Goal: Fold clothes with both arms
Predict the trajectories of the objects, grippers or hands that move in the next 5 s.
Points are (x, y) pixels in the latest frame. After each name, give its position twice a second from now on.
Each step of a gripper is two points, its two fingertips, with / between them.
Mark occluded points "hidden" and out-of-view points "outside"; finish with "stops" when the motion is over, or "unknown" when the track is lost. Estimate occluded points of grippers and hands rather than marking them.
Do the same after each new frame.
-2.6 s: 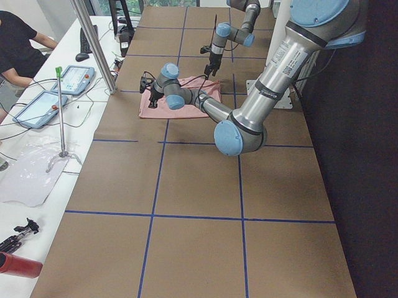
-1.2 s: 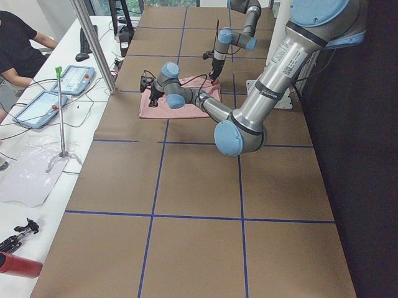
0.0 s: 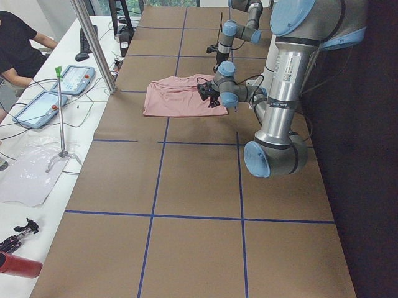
pink shirt: (185, 97) (185, 96) (186, 96) (188, 95) (192, 91) (193, 90) (187, 90) (184, 91) (182, 90) (180, 89) (179, 89)
robot's left gripper: (217, 109)/(214, 103) (228, 114)/(224, 107) (230, 114)/(226, 109) (228, 112)/(228, 111) (228, 106)/(228, 106) (229, 89)/(229, 89) (202, 81)/(202, 81) (181, 87)/(180, 87) (171, 94)/(171, 93) (154, 111)/(153, 106) (149, 120)/(150, 113)
robot's right gripper: (217, 78)/(217, 78) (217, 78)/(217, 78) (217, 76)/(217, 76) (217, 76)/(218, 76) (219, 73)/(219, 73) (226, 63)/(226, 63) (202, 60)/(202, 60) (184, 65)/(184, 65) (174, 70)/(174, 70) (157, 67)/(161, 65) (152, 46)/(158, 42)

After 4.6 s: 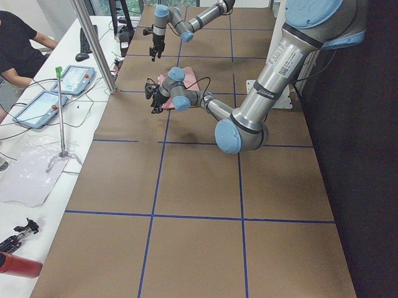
robot's left gripper: (153, 113)/(152, 107) (145, 125)/(147, 118) (135, 155)/(140, 146) (142, 182)/(149, 171) (155, 201)/(163, 186) (161, 204)/(169, 183) (179, 209)/(183, 187) (179, 213)/(183, 191) (182, 215)/(186, 193) stops
robot's right gripper: (154, 62)/(159, 59) (154, 39)/(158, 35) (164, 14)/(165, 8) (176, 9)/(176, 5) (178, 8)/(178, 4) (181, 9)/(181, 5) (184, 10)/(184, 6) (185, 10)/(185, 6) (186, 11)/(186, 6) (190, 11)/(189, 7) (190, 11)/(189, 7)

